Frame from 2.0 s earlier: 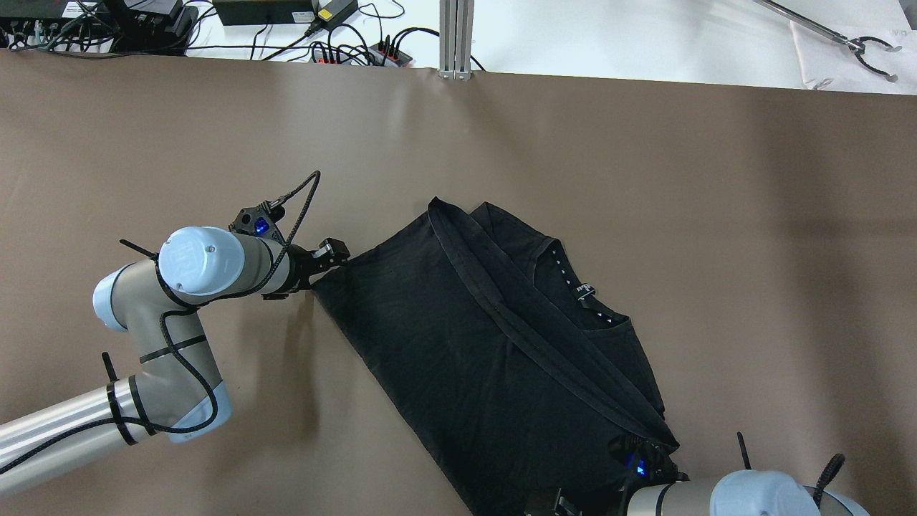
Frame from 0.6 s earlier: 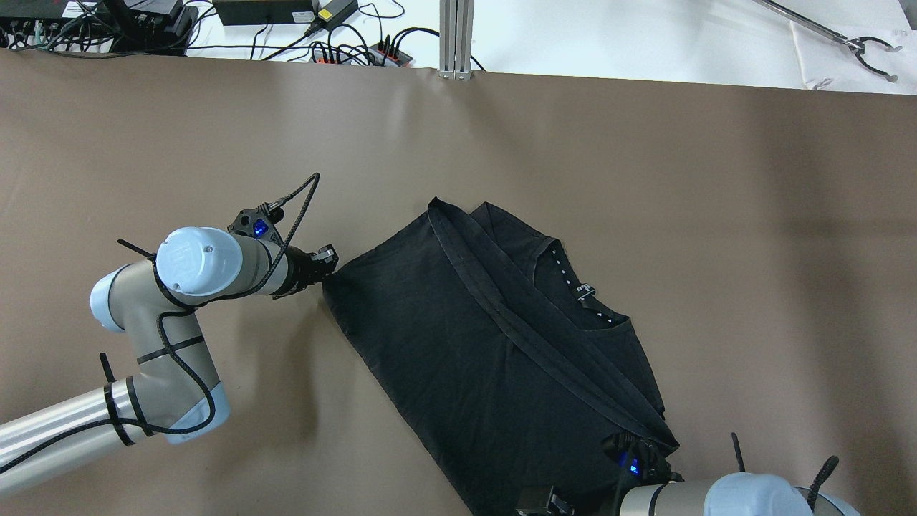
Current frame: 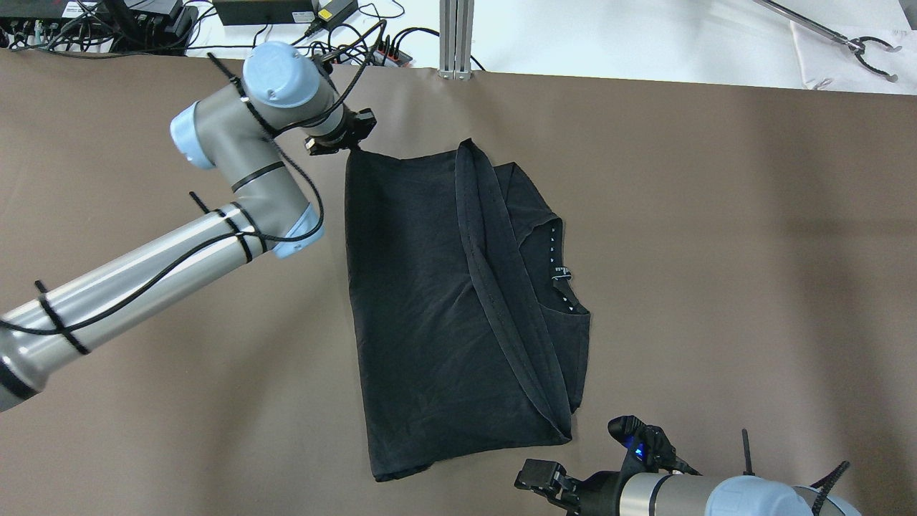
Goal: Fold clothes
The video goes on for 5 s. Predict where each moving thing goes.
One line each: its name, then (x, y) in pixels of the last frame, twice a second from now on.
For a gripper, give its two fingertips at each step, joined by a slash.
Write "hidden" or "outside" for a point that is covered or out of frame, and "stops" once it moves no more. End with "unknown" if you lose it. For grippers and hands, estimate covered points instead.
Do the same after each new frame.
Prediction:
black T-shirt: (457, 307) (460, 292) stops
robot's left gripper: (365, 140)/(366, 139) (382, 125)/(383, 124) (385, 119)/(387, 118) (355, 119)/(386, 107) (305, 147)/(348, 135) (295, 153)/(337, 141) (285, 160)/(328, 148) (285, 162)/(327, 150) (284, 164)/(326, 153) (282, 167)/(324, 156) (278, 170)/(321, 159)
robot's right gripper: (519, 478)/(564, 511) (523, 459)/(567, 492) (516, 452)/(561, 480) (506, 445)/(557, 462) (488, 425)/(539, 412) (492, 403)/(528, 387) (497, 403)/(527, 388) (502, 404)/(526, 392) (505, 403)/(525, 392) (504, 401)/(519, 393) (514, 388)/(514, 387)

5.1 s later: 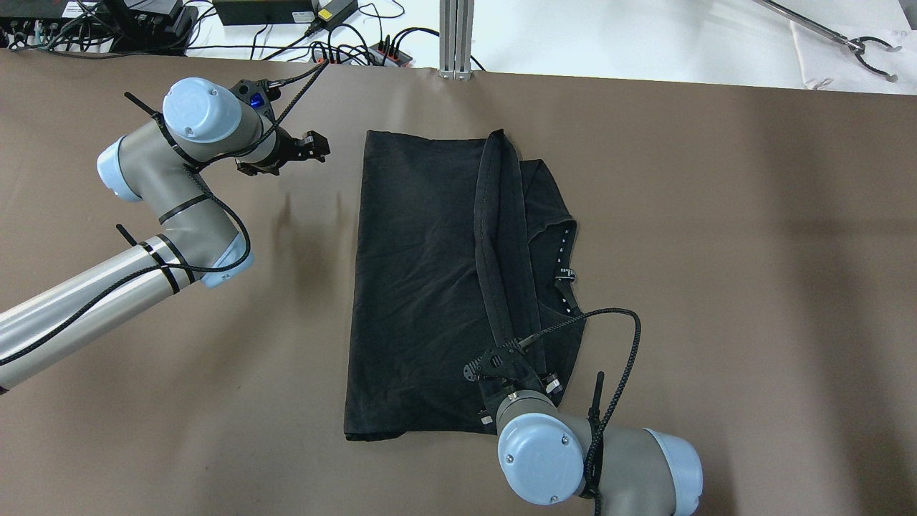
black T-shirt: (460, 287) (461, 288) (473, 310) (477, 318) stops
robot's left gripper: (278, 170)/(320, 159) (279, 168)/(321, 156) (278, 165)/(320, 152) (281, 169)/(323, 155) (285, 167)/(327, 154) (272, 177)/(314, 164) (262, 182)/(305, 168) (255, 185)/(297, 171) (254, 185)/(297, 171) (256, 187)/(299, 172) (266, 192)/(309, 177)
robot's right gripper: (516, 384)/(517, 384) (552, 413)/(552, 413) (558, 446)/(565, 444) (539, 427)/(588, 414) (531, 357)/(582, 343) (522, 341)/(571, 327) (523, 328)/(569, 314) (543, 303)/(588, 285) (552, 295)/(597, 277) (534, 259)/(579, 243) (507, 234)/(552, 221)

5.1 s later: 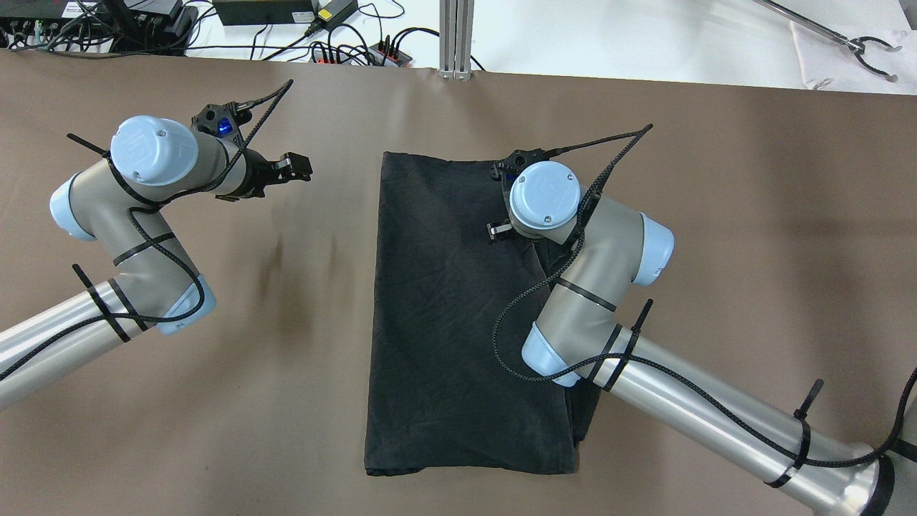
robot's left gripper: (267, 192)/(310, 178) (270, 192)/(312, 177) (270, 192)/(312, 177) (272, 192)/(314, 177) (271, 193)/(313, 177) (275, 196)/(317, 180) (279, 197)/(321, 180) (281, 197)/(323, 180) (282, 197)/(324, 180) (288, 198)/(329, 180) (294, 254)/(329, 220)
robot's right gripper: (509, 232)/(554, 220) (545, 216)/(588, 202) (560, 211)/(605, 198) (540, 247)/(589, 263) (537, 332)/(573, 370) (531, 417)/(556, 448) (543, 438)/(570, 468) (549, 442)/(570, 466) (558, 450)/(561, 454) (557, 447)/(558, 449) (550, 458)/(551, 459)

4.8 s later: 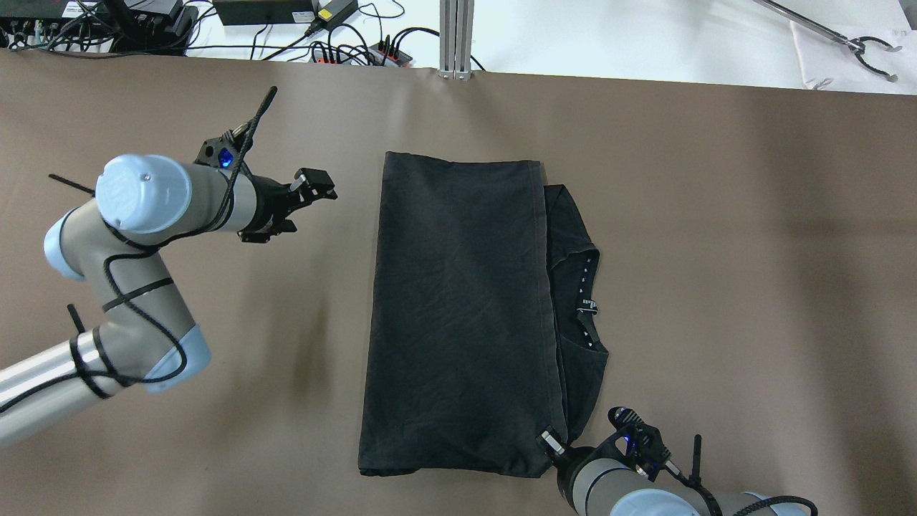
black T-shirt: (477, 318) (476, 322) (476, 324) (476, 324) (476, 324) (477, 317) (478, 311) (480, 296) (483, 272) (484, 253) (480, 231)
robot's left gripper: (295, 224)/(332, 195) (305, 354)/(338, 317) (329, 451)/(358, 420) (339, 476)/(361, 452) (350, 472)/(360, 460) (364, 464)/(366, 462) (362, 422)/(364, 420) (362, 342)/(363, 340) (375, 259)/(376, 257) (386, 192)/(387, 190) (382, 143)/(393, 130)
robot's right gripper: (552, 453)/(554, 455) (546, 467)/(547, 469) (546, 468)/(548, 470) (547, 469)/(549, 470) (547, 469)/(548, 471) (543, 467)/(544, 469) (540, 447)/(541, 449) (563, 376)/(563, 378) (562, 280)/(562, 282) (551, 221)/(551, 223) (547, 156)/(553, 171)

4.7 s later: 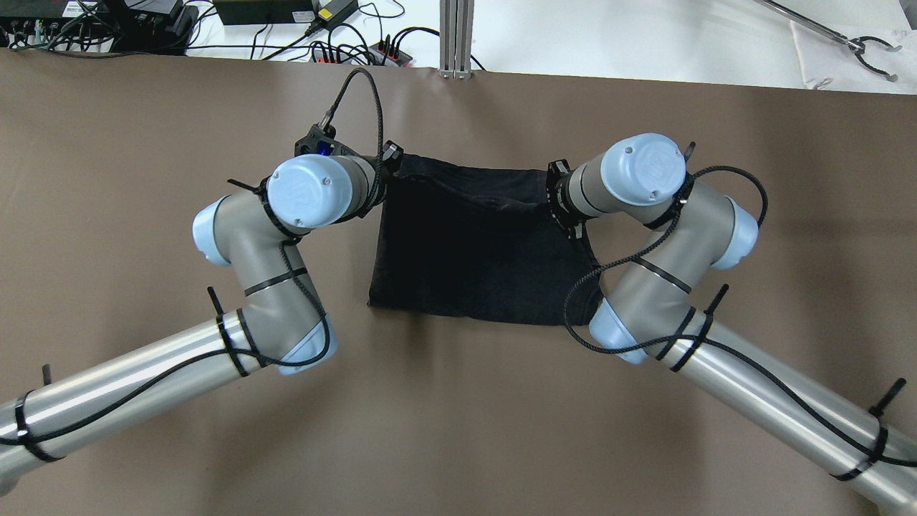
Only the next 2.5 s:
black T-shirt: (483, 244) (479, 222) stops
robot's left gripper: (391, 160)/(392, 159) (374, 136)/(394, 113) (340, 133)/(377, 103) (158, 139)/(208, 125) outside/(15, 173) outside
robot's right gripper: (546, 189)/(547, 190) (554, 137)/(570, 170) (593, 142)/(621, 178) (711, 155)/(751, 180) (872, 194)/outside outside

